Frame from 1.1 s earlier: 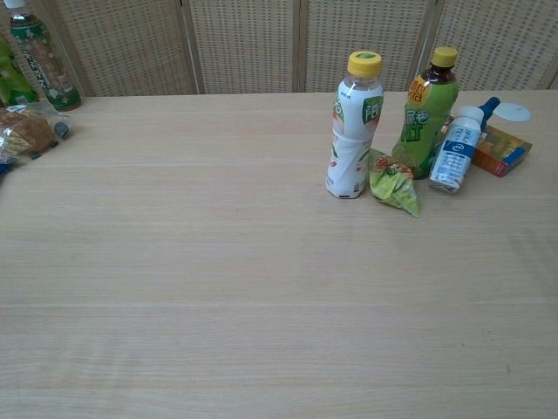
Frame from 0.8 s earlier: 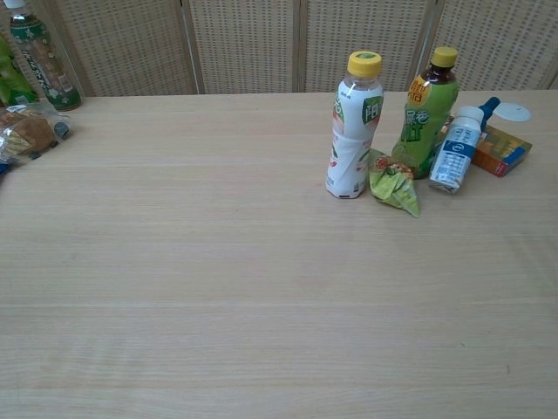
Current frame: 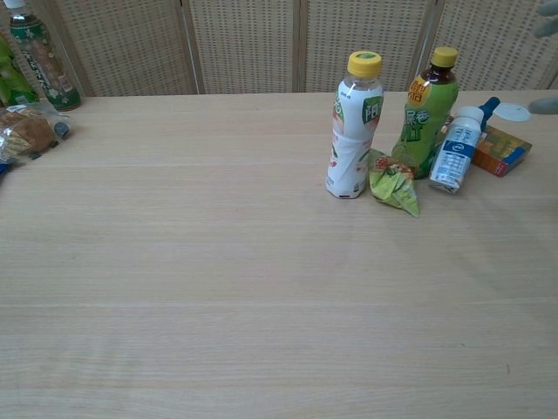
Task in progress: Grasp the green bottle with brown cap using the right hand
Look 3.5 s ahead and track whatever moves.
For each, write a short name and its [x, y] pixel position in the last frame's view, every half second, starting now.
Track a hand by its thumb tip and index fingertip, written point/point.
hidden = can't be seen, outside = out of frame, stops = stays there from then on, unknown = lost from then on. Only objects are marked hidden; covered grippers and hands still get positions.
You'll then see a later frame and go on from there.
green tea bottle with yellow cap: [425, 118] [425, 118] [425, 118] [425, 118] [423, 118] [431, 112] [445, 79] [453, 24]
robot hand: [529, 107]/[537, 11] [477, 101]/[486, 24] [453, 109]/[458, 40] [423, 121]/[430, 63] [403, 119]/[407, 68] [410, 110]/[418, 74] [427, 74]/[440, 37] outside

